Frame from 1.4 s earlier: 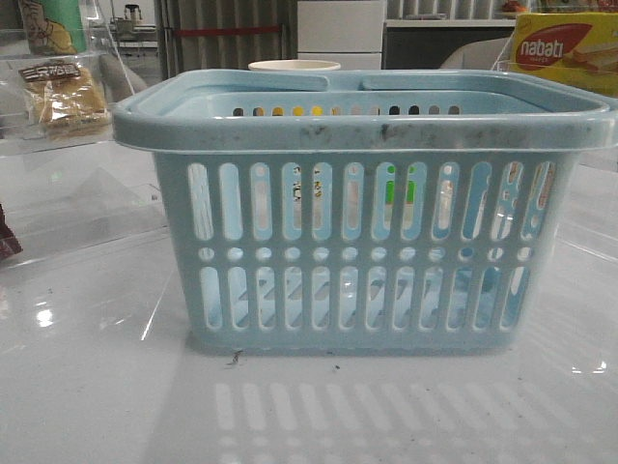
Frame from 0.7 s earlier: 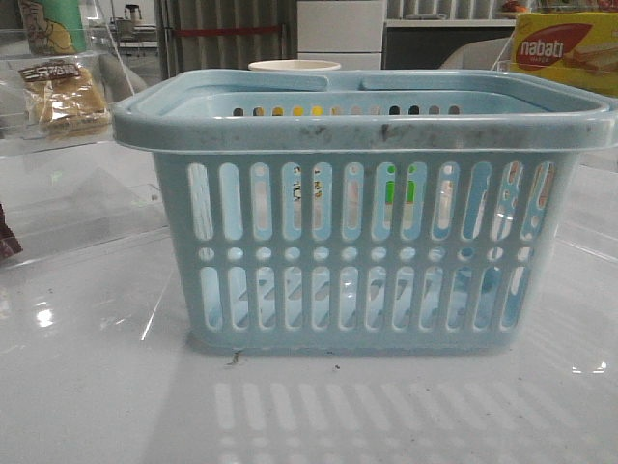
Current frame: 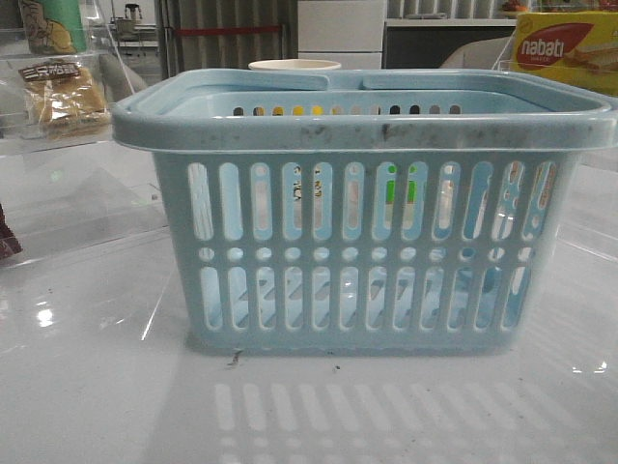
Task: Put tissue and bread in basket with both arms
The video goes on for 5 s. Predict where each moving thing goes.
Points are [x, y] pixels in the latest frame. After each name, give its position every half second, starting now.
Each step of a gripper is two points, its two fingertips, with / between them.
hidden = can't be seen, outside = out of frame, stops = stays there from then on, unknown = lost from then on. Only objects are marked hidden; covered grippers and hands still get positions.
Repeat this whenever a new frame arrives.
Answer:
black tissue pack: hidden hidden hidden hidden hidden hidden hidden hidden [562, 15] [436, 73] [470, 282]

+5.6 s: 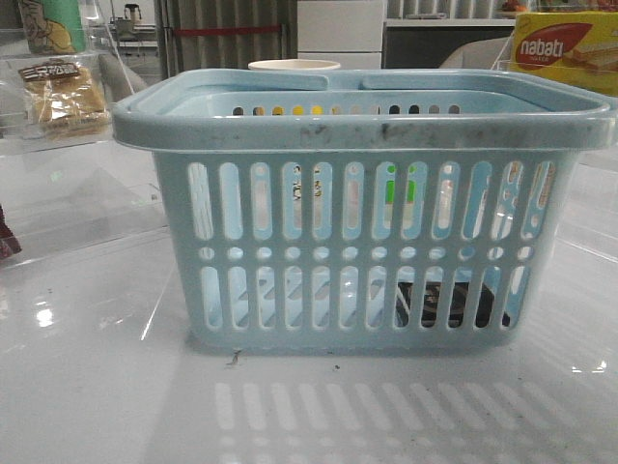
bread in clear wrapper: [64, 98] [64, 98] [64, 98] [64, 98] [70, 97] hidden hidden hidden hidden [305, 258] [305, 258]
left gripper: outside outside [34, 66]/[0, 66] [71, 99]/[9, 96] [77, 111]/[32, 108] outside outside outside outside outside outside

